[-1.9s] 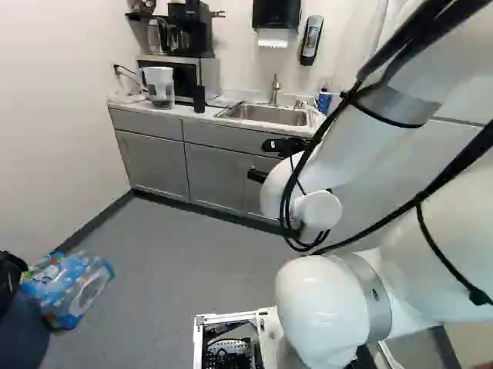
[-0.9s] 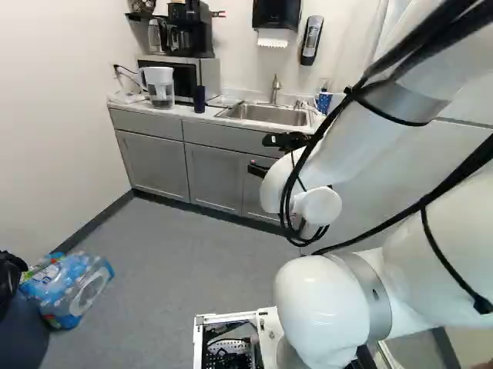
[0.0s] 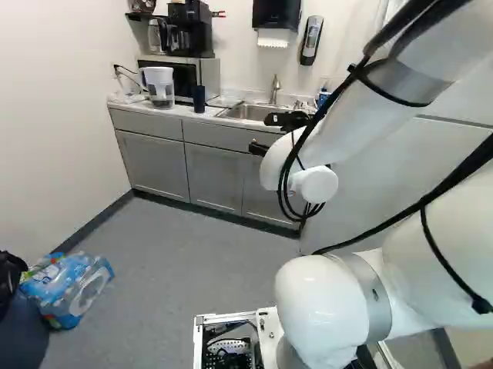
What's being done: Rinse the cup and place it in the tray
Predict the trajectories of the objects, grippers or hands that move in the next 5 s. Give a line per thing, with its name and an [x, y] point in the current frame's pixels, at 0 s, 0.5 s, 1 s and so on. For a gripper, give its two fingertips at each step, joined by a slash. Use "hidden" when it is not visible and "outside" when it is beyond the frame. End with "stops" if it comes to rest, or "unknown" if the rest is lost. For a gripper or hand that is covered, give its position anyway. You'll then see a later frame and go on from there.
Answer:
black robot gripper: [253, 142]/[292, 149] [253, 133]/[293, 139] [253, 121]/[293, 128] [253, 113]/[294, 119] [253, 105]/[295, 111] [253, 100]/[296, 105] [253, 95]/[296, 99] [253, 90]/[297, 95] stops

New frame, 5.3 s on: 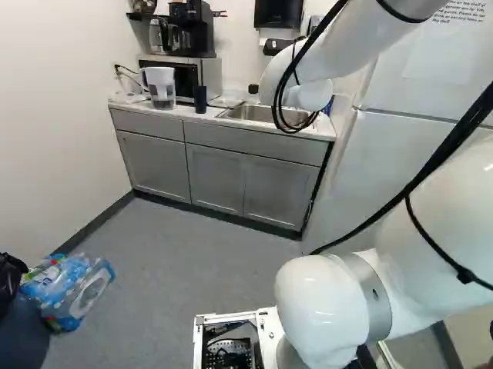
dark blue cup: [200, 100] [200, 101] [195, 104] [190, 107] [190, 109] [198, 112] [201, 115] [198, 119] stops

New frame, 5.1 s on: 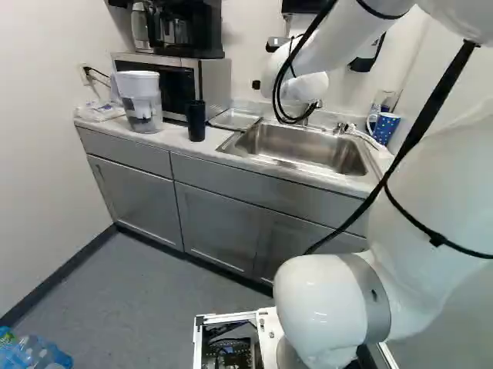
black robot gripper: [257, 85]/[299, 89] [263, 75]/[304, 80] [267, 78]/[307, 83] [271, 81]/[309, 85] [273, 85]/[310, 89] [275, 87]/[311, 91] [276, 87]/[311, 91] [276, 86]/[311, 91] [277, 85]/[312, 89] [277, 82]/[313, 87] [279, 81]/[314, 85]

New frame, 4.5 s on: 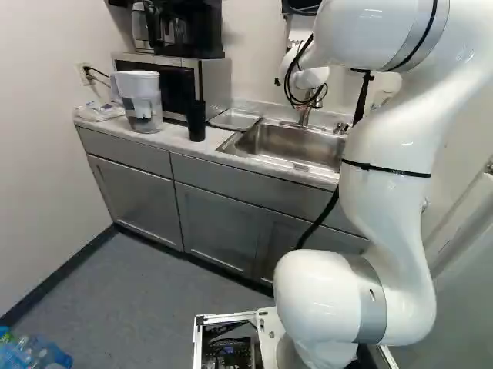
black robot gripper: [277, 82]/[313, 87] [279, 81]/[314, 85] [280, 79]/[316, 84] [279, 77]/[315, 82] [280, 75]/[317, 80] [285, 75]/[324, 80] [293, 76]/[335, 82] [300, 89]/[342, 96] [305, 101]/[349, 108] [305, 111]/[352, 117] [304, 113]/[352, 120]

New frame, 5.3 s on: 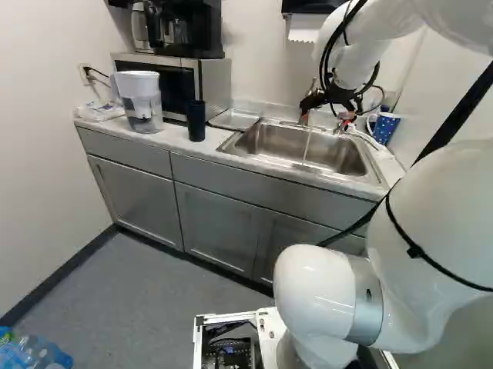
black robot gripper: [303, 113]/[350, 120] [292, 108]/[340, 115] [280, 101]/[327, 107] [267, 91]/[313, 97] [254, 83]/[299, 89] [242, 79]/[286, 84] [229, 76]/[273, 81] [216, 73]/[260, 76] [203, 69]/[246, 72] [188, 72]/[232, 75] [182, 79]/[226, 83]

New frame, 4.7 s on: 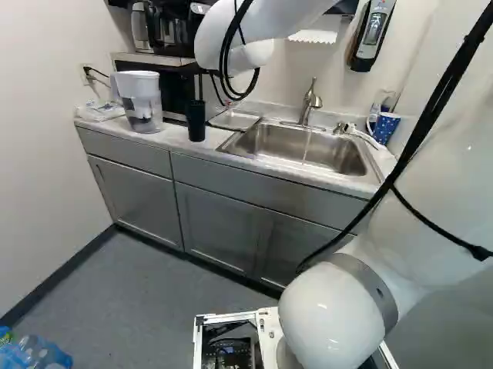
black robot gripper: [183, 75]/[227, 78] [181, 82]/[225, 86] [180, 90]/[223, 94] [180, 97]/[222, 101] [179, 101]/[220, 105] [179, 105]/[219, 110] [178, 109]/[217, 114] [178, 113]/[216, 118] [179, 118]/[215, 124] [180, 119]/[213, 125] [188, 120]/[207, 123]

